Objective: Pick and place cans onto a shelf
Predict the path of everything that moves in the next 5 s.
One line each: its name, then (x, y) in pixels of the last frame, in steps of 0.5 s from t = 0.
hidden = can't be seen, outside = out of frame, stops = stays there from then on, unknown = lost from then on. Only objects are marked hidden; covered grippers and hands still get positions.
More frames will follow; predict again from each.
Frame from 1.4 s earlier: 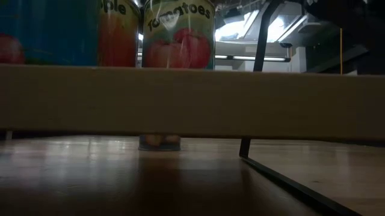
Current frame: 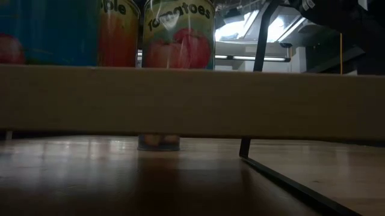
blue can with fruit label: (159, 124) hidden hidden hidden hidden hidden hidden (167, 6) (173, 20) (177, 27) (182, 28)

